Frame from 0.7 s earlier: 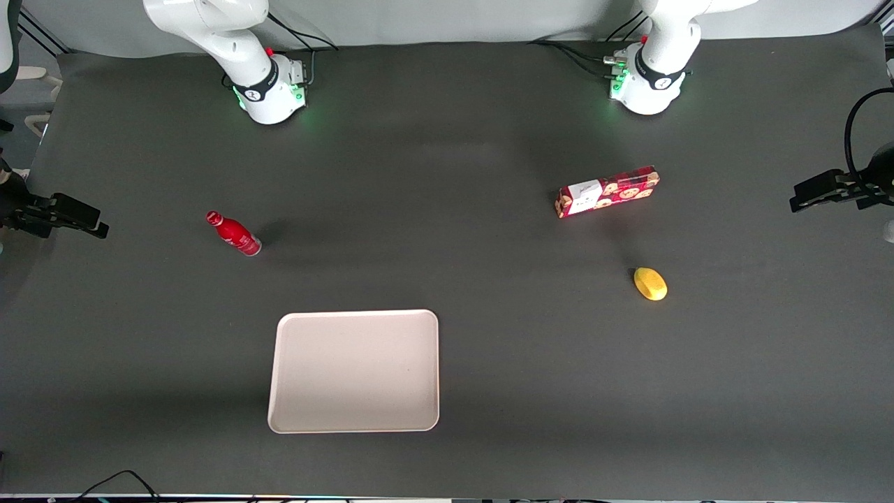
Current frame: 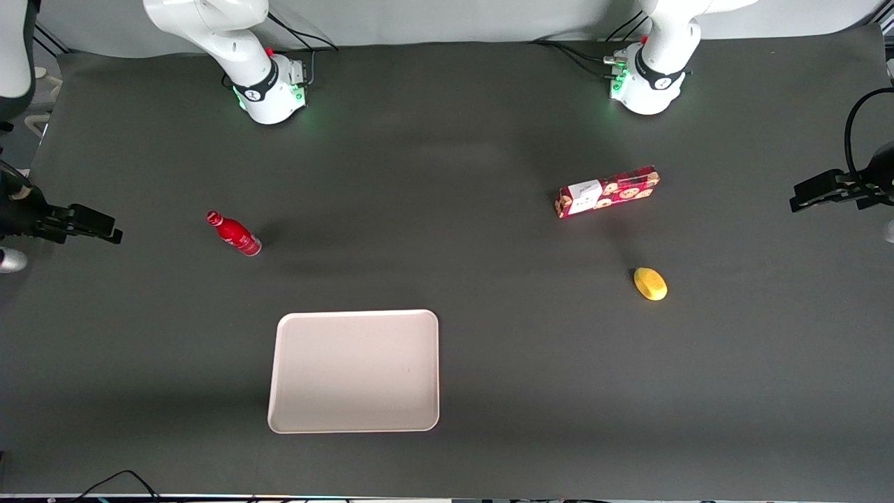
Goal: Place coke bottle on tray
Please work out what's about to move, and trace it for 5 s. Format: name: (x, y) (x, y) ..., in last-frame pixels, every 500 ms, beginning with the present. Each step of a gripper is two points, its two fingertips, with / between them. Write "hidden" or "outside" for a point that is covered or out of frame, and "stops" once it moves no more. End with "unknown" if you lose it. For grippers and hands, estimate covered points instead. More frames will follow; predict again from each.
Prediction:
red coke bottle: (235, 235) (235, 235) (235, 235) (235, 235) (235, 235) (234, 235) (218, 235) (160, 228) (130, 269) (201, 337) (260, 365)
gripper: (71, 239)/(121, 239) (136, 253)/(179, 253) (179, 233)/(218, 231) (202, 226)/(238, 223) (203, 225)/(238, 222) (215, 226)/(230, 225) (204, 226)/(219, 225) (128, 216)/(146, 215) (90, 259)/(112, 259) (178, 337)/(197, 339) (240, 362)/(256, 362)

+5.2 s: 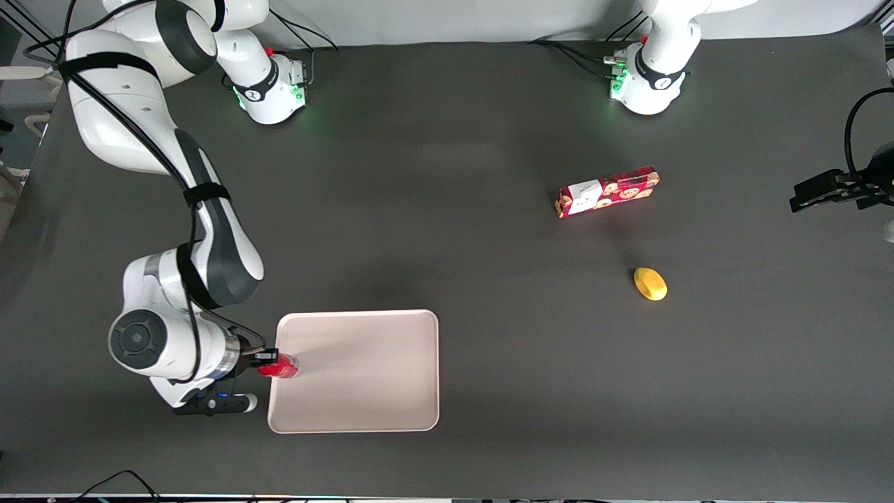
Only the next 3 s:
gripper: (253, 363)/(269, 362) (259, 369)/(275, 369) (243, 372)/(283, 371) (202, 361)/(251, 360) (125, 289)/(178, 294) (95, 235)/(144, 238) (85, 201)/(134, 201)

